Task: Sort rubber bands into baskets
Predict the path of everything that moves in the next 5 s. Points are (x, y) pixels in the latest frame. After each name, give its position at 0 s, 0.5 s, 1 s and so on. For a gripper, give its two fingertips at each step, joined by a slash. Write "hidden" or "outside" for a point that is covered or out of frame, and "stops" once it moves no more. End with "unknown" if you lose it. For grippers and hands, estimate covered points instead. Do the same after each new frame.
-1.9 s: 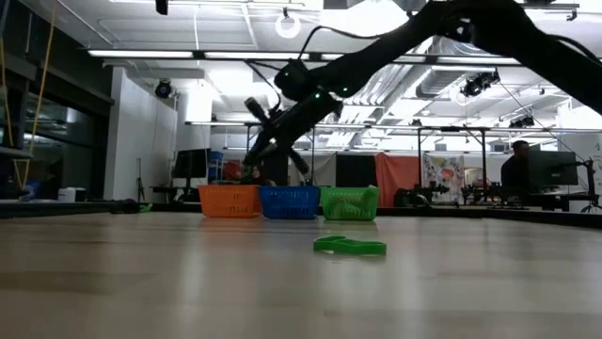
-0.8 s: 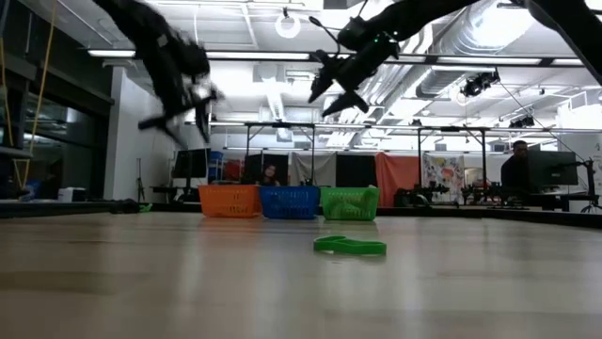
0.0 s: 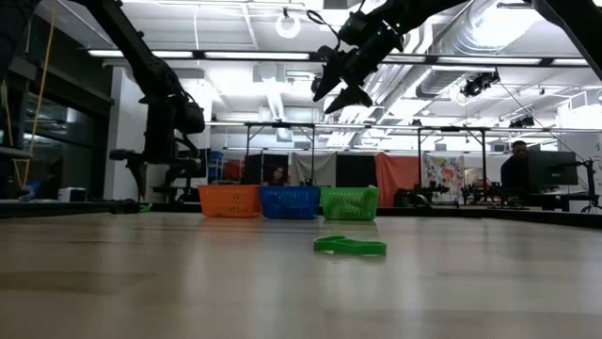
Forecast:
green rubber band: (145, 208) (145, 208) (145, 208) (145, 208) (206, 147) (232, 148) hidden hidden hidden hidden hidden
robot's left gripper: (142, 194)/(161, 197) (136, 198)/(153, 201) (142, 207)/(151, 209) (142, 209)/(142, 209) (204, 148)/(204, 148) (243, 139)/(243, 139) (240, 156)/(253, 152) (243, 95)/(252, 82) (221, 47)/(222, 16) (224, 48)/(228, 19) (224, 51)/(229, 23)
robot's right gripper: (314, 101)/(325, 113) (317, 103)/(327, 114) (319, 105)/(330, 116) (316, 105)/(327, 116) (319, 88)/(329, 100) (331, 74)/(341, 86) (330, 74)/(340, 86) (331, 61)/(341, 79) (385, 90)/(389, 120) (398, 188)/(363, 191) (365, 248)/(354, 241)

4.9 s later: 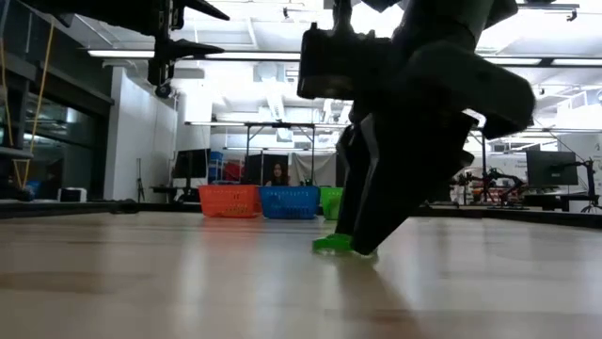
green rubber band: (346, 245) (345, 244) (349, 235) (276, 159) (240, 149) hidden hidden hidden hidden hidden hidden
robot's left gripper: (224, 51)/(229, 23) (224, 51)/(229, 23) outside outside outside outside (224, 8)/outside (136, 113)/(126, 99) outside outside outside
robot's right gripper: (367, 247)/(350, 239) (363, 254)/(365, 249) (358, 236)/(358, 236) (249, 129)/(249, 129) (237, 149)/(237, 149) (233, 156)/(241, 162) (244, 133)/(262, 147) (330, 94)/(343, 102) (414, 106)/(429, 122) (424, 113)/(439, 134) (419, 108)/(434, 130)

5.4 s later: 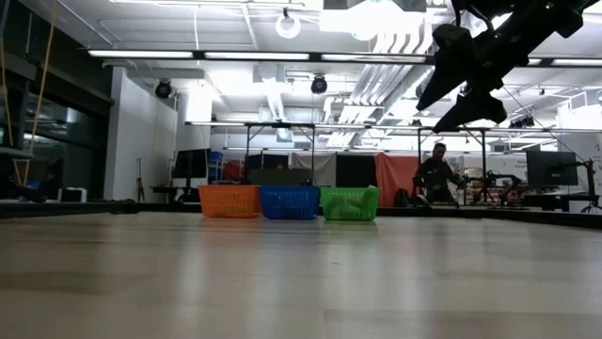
black rubber band: (465, 213) (465, 213) (465, 213) (465, 213) (465, 213) (465, 213) (465, 213) (465, 213) (465, 210) (397, 172) (302, 162)
robot's left gripper: outside outside (232, 127)/(232, 127) (243, 172)/(244, 172) (248, 147)/(260, 141) (263, 40)/(271, 22) outside outside outside outside outside
robot's right gripper: (418, 110)/(434, 131) (418, 110)/(434, 130) (392, 73)/(406, 101) (389, 70)/(404, 97) (391, 82)/(409, 106) (436, 181)/(456, 178) (456, 206)/(476, 203) (452, 219)/(473, 217) (468, 220)/(472, 220) (403, 161)/(403, 161) (300, 155)/(300, 155)

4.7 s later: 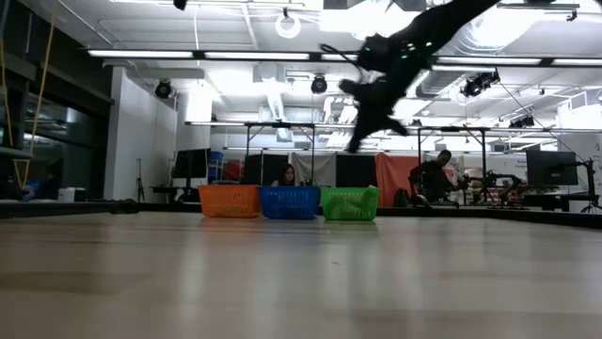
black rubber band: (352, 148) (302, 162) hidden hidden hidden hidden hidden hidden hidden hidden hidden
black rubber band: hidden hidden hidden hidden hidden hidden hidden (568, 107) (412, 120) hidden hidden
robot's left gripper: outside outside outside outside (253, 5)/outside (255, 8)/outside (255, 9)/outside outside outside (237, 15)/outside (228, 32)/(236, 13)
robot's right gripper: (353, 146)/(353, 146) (297, 164)/(298, 165) (290, 146)/(307, 166) (422, 92)/(435, 115) outside outside outside outside (398, 146)/(398, 146) (288, 154)/(288, 154) (293, 162)/(309, 169)

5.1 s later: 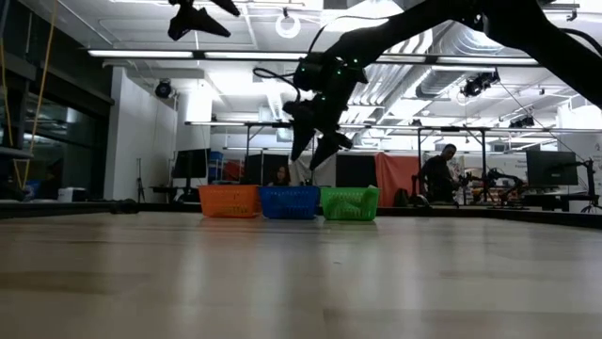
black rubber band: (125, 207) (125, 207) (125, 207) (134, 201) (179, 172) (225, 142) hidden hidden hidden hidden hidden
robot's left gripper: (228, 37)/(237, 19) (181, 154)/(196, 155) (121, 181)/(134, 189) (116, 199)/(129, 206) (124, 200)/(124, 200) (220, 145)/(220, 145) (284, 151)/(284, 151) (278, 163)/(292, 158) (166, 140)/(165, 123) outside outside
robot's right gripper: (293, 160)/(310, 168) (324, 120)/(338, 130) (319, 93)/(331, 106) (317, 90)/(329, 104) (317, 88)/(329, 102) (354, 41)/(367, 54) (363, 24)/(378, 39) (362, 20)/(376, 36) (363, 21)/(375, 35) (361, 25)/(372, 39) (361, 25)/(372, 39)

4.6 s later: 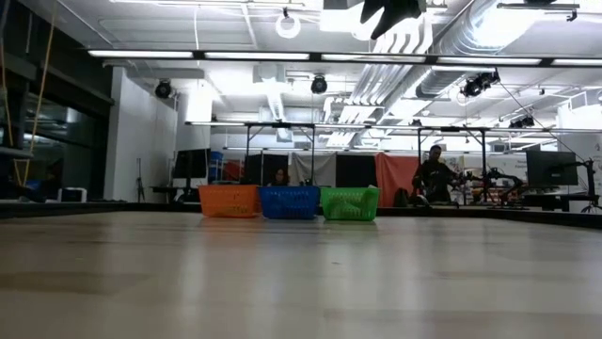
black rubber band: hidden hidden hidden hidden hidden hidden hidden hidden (275, 137) (302, 164) hidden
robot's left gripper: outside outside outside outside outside outside outside outside (279, 144)/(279, 144) (309, 163)/(312, 162) (299, 156)/(308, 150)
robot's right gripper: (361, 26)/(372, 39) (361, 25)/(372, 39) (361, 25)/(372, 39) (363, 30)/(375, 41) (363, 30)/(374, 41) (363, 30)/(374, 41) (363, 30)/(374, 41) (362, 30)/(373, 40) (354, 34)/(367, 45) (358, 40)/(373, 49) (375, 48)/(387, 55)

